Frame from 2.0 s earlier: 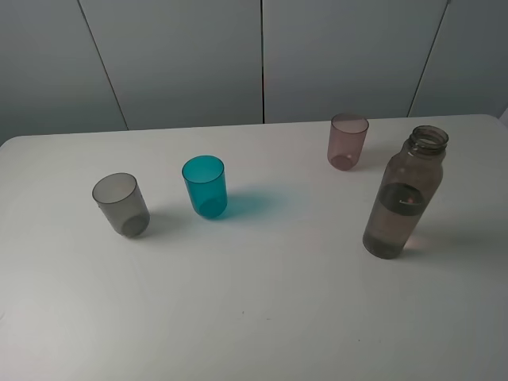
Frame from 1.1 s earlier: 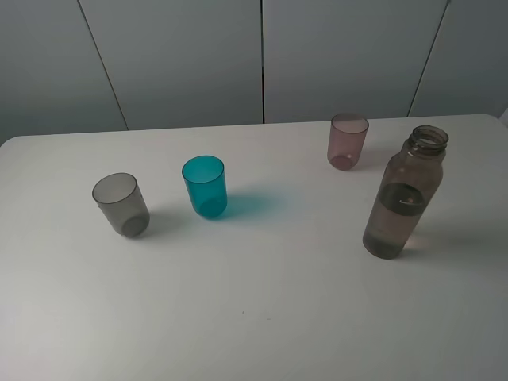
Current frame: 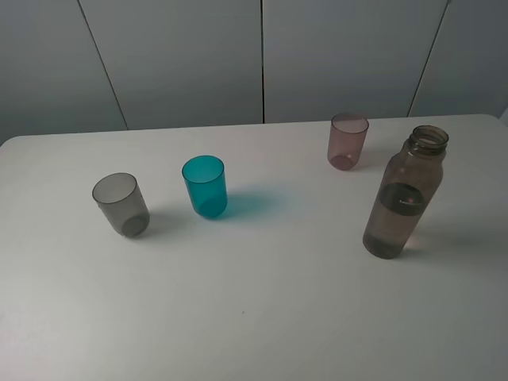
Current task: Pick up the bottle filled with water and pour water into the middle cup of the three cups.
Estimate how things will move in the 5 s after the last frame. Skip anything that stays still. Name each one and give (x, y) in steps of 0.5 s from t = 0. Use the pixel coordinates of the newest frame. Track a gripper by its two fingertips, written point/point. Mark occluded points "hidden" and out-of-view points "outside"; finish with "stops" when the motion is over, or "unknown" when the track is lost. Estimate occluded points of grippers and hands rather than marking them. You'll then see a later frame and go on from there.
black robot gripper: outside (500, 179)/(506, 159) (461, 203)/(483, 178) (440, 210)/(457, 184) (418, 217)/(432, 191) (399, 225)/(411, 196) (387, 232)/(406, 197) (376, 240)/(402, 198) (375, 238)/(401, 199) (382, 233)/(404, 202) (375, 221)/(395, 202)

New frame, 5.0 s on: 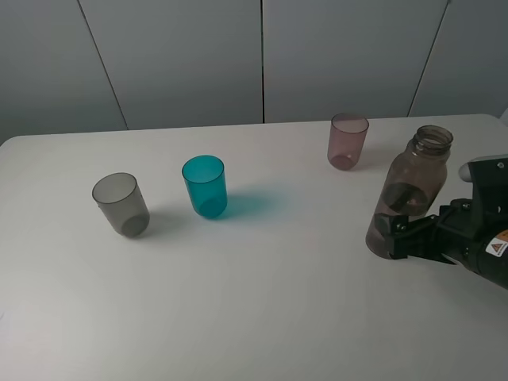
translucent brown bottle: (409, 193) (409, 193) (409, 193) (409, 193) (409, 193) (408, 193) (407, 192) (407, 191) (409, 185) (409, 179) (403, 163)
black robot gripper: (375, 221)/(395, 202) (372, 218)/(394, 200) (367, 225)/(394, 204) (363, 222)/(391, 202) (364, 220)/(389, 202) (369, 217)/(388, 203) (369, 216)/(387, 203) (368, 216)/(387, 202) (368, 209)/(386, 196) (367, 203)/(385, 190) (360, 189)/(379, 174)

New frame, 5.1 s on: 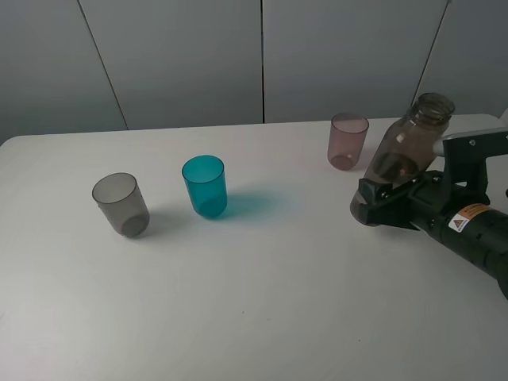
translucent brown bottle: (402, 160) (379, 130) (341, 91) (305, 70) (271, 69) (256, 78) (242, 80) (231, 86) (225, 89) (220, 89) (215, 97)
black robot gripper: (359, 185)/(377, 171) (340, 161)/(359, 147) (305, 127)/(326, 113) (274, 106)/(295, 93) (247, 102)/(267, 88) (236, 110)/(253, 92) (225, 110)/(240, 92) (215, 115)/(229, 95) (210, 116)/(224, 95) (205, 115)/(219, 93) (202, 122)/(216, 95)

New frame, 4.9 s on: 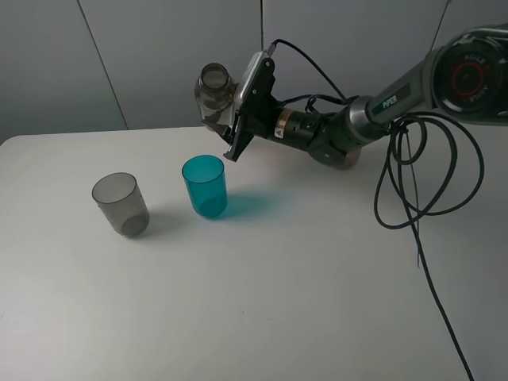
translucent brown bottle: (216, 96) (212, 103) (210, 101) (209, 110) (208, 113) stops
black robot gripper: (202, 121)/(216, 95) (201, 126)/(214, 96) (199, 122)/(212, 92) (200, 130)/(212, 94) (201, 130)/(211, 92) (202, 129)/(211, 90) (204, 130)/(211, 92) (204, 129)/(210, 92) (204, 126)/(209, 90) stops

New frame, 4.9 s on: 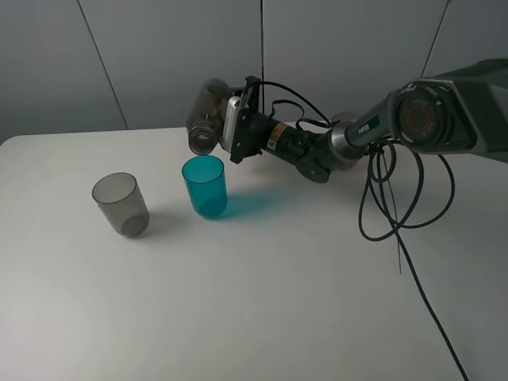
translucent brown bottle: (208, 116) (209, 116) (208, 115) (208, 112) (207, 109) (207, 106) stops
black robot gripper: (204, 124)/(208, 88) (204, 123)/(208, 88) (204, 122)/(207, 87) (204, 119)/(207, 84) (203, 115)/(207, 80) (203, 112)/(206, 77) (203, 110)/(206, 75) stops

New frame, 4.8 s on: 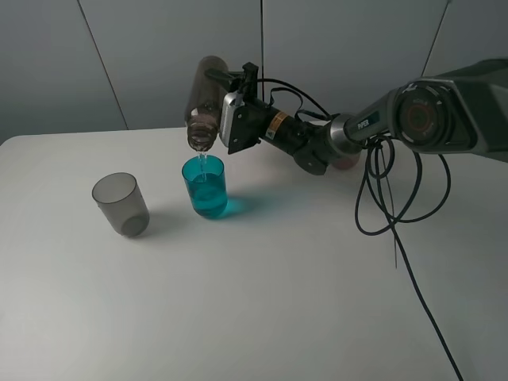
translucent brown bottle: (206, 102) (206, 102) (206, 102) (206, 102) (206, 102) (206, 102) (206, 100) (210, 94) (215, 87) (224, 69) (238, 38)
black robot gripper: (203, 107)/(205, 72) (203, 107)/(204, 72) (203, 107)/(204, 72) (203, 107)/(204, 72) (203, 107)/(204, 72) (203, 107)/(205, 72) (201, 106)/(207, 71) (201, 105)/(211, 74) (200, 104)/(214, 79) (204, 92)/(222, 71) (214, 65)/(233, 50)

